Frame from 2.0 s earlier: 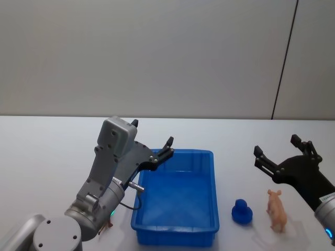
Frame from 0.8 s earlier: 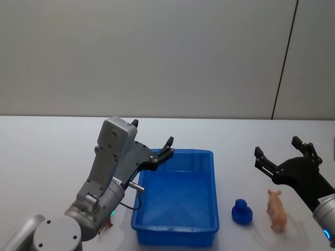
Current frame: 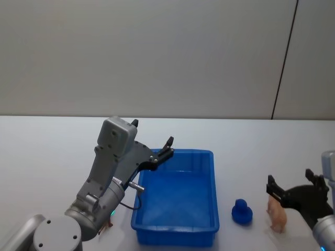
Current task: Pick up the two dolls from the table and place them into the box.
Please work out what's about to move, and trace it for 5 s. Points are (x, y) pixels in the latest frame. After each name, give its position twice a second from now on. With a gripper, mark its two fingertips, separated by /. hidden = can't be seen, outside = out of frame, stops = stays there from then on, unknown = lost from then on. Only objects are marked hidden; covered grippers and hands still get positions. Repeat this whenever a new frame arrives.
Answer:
pink toy pig: (277, 211) (277, 211) (277, 211) (274, 204) (269, 196) (259, 191) (224, 195) (193, 203) (177, 219) stops
robot's right gripper: (269, 181)/(304, 174) (269, 200)/(303, 193) (266, 215)/(299, 208) (265, 217)/(287, 212) (268, 211)/(281, 208) (254, 190)/(266, 187) (217, 177)/(229, 172) (188, 175)/(206, 167) (186, 176)/(216, 164) (210, 178)/(242, 167) (225, 187)/(257, 177)

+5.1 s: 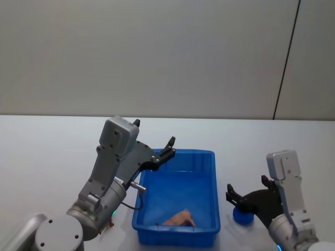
blue toy duck: (242, 212) (242, 212) (242, 212) (240, 208) (233, 189) (213, 175) (193, 179) (190, 185) stops
robot's left gripper: (135, 121)/(169, 137) (135, 121)/(169, 137) (135, 121)/(169, 137) (135, 121)/(169, 137) (135, 121)/(169, 137) (135, 121)/(169, 137) (135, 121)/(169, 137) (135, 121)/(169, 137) (135, 121)/(169, 137) (124, 126)/(158, 140) (104, 136)/(137, 146)
robot's right gripper: (227, 189)/(259, 180) (230, 197)/(260, 187) (228, 201)/(247, 195) (229, 200)/(237, 198) (224, 179)/(230, 177) (205, 161)/(210, 159) (182, 173)/(201, 163) (190, 177)/(220, 164) (222, 176)/(254, 167) (235, 177)/(268, 169) (239, 177)/(272, 169)

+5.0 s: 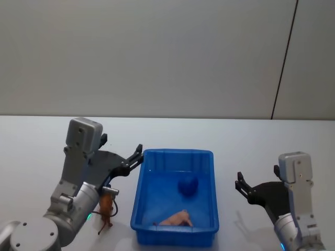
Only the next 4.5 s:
blue toy duck: (188, 186) (188, 186) (188, 186) (188, 186) (188, 186) (188, 186) (188, 186) (192, 185) (195, 185) (198, 185)
brown toy tiger: (106, 205) (106, 205) (106, 205) (106, 205) (106, 205) (105, 204) (102, 194) (129, 195) (157, 197) (178, 198)
robot's left gripper: (104, 136)/(137, 146) (94, 151)/(126, 156) (89, 166)/(120, 168) (88, 177)/(119, 178) (90, 184)/(118, 185) (95, 187)/(110, 188) (96, 177)/(108, 179) (111, 150)/(123, 153) (139, 132)/(150, 137) (164, 121)/(184, 132)

